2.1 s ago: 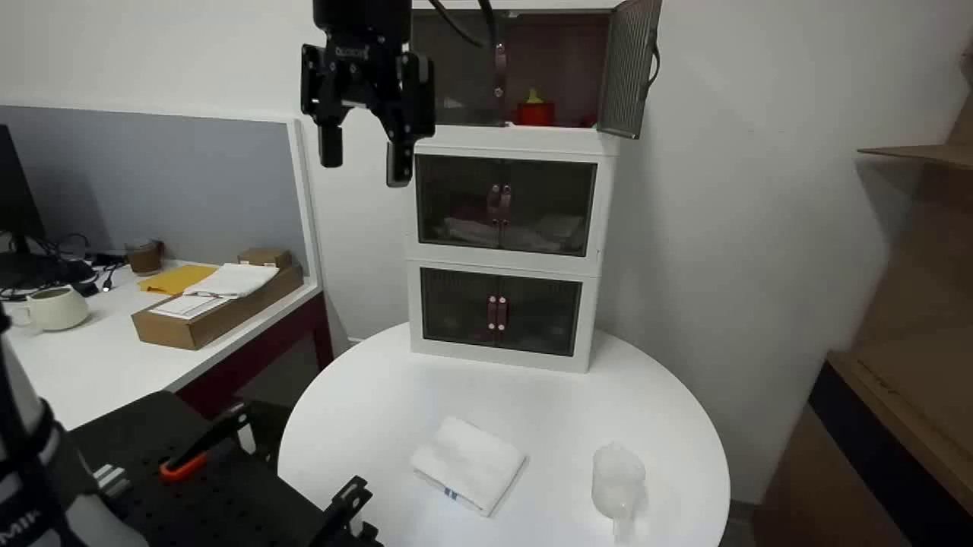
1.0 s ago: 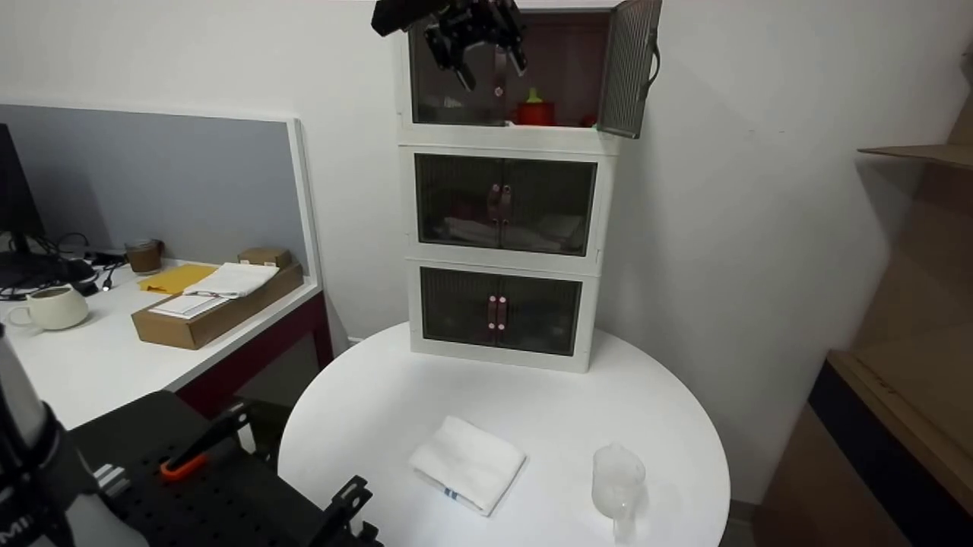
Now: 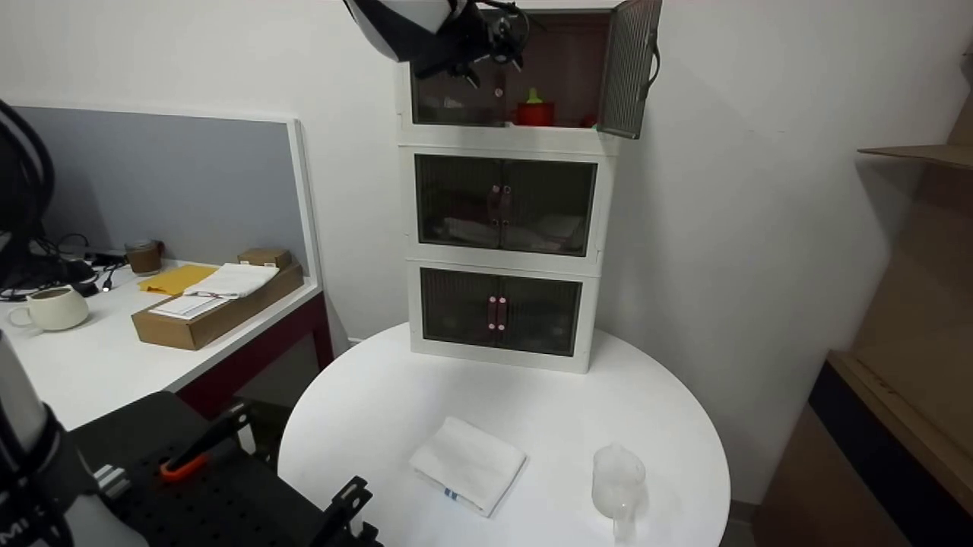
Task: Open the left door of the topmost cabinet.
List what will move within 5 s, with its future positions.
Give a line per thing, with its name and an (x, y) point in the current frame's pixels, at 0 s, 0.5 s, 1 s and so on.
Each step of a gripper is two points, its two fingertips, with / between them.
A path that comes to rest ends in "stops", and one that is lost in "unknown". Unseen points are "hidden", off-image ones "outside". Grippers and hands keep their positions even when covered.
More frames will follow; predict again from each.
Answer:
gripper: (519, 69)/(480, 84) (519, 81)/(495, 92) (508, 73)/(507, 73) (499, 85)/(498, 85) (479, 100)/(475, 102) (499, 64)/(478, 79) (526, 39)/(494, 74) (526, 52)/(490, 76) (528, 38)/(493, 61) (540, 55)/(508, 78) (525, 66)/(510, 76)

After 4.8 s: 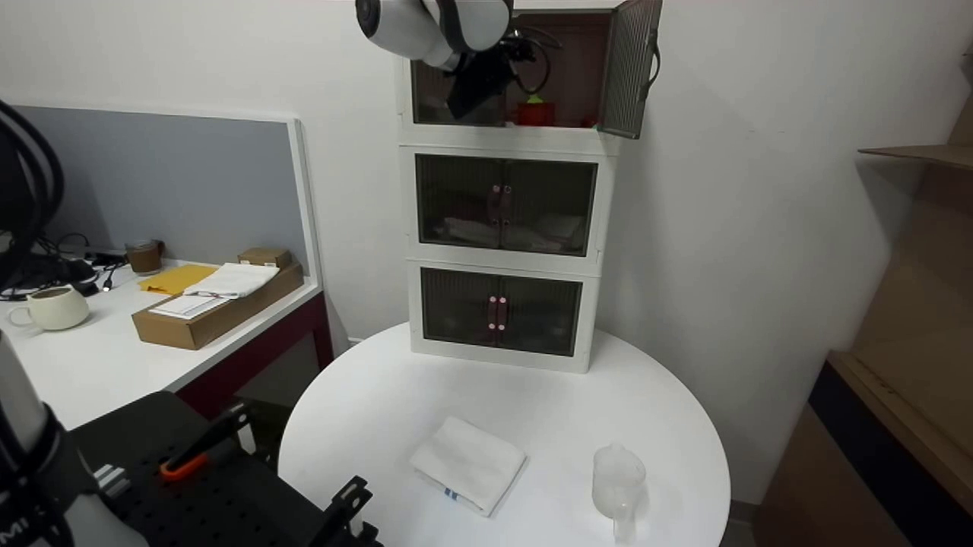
dark translucent cabinet door: (458, 68) (458, 68) (452, 67) (442, 65) (430, 63) (411, 61) (386, 61) (368, 61) stops
gripper: (532, 62)/(511, 77) (512, 73)/(510, 75) (500, 72)/(498, 73) (479, 73)/(459, 84) (451, 71)/(411, 87) (418, 66)/(375, 79) (353, 42)/(300, 44) (349, 40)/(289, 30) outside (323, 54)/(251, 6) (441, 148)/(379, 109)

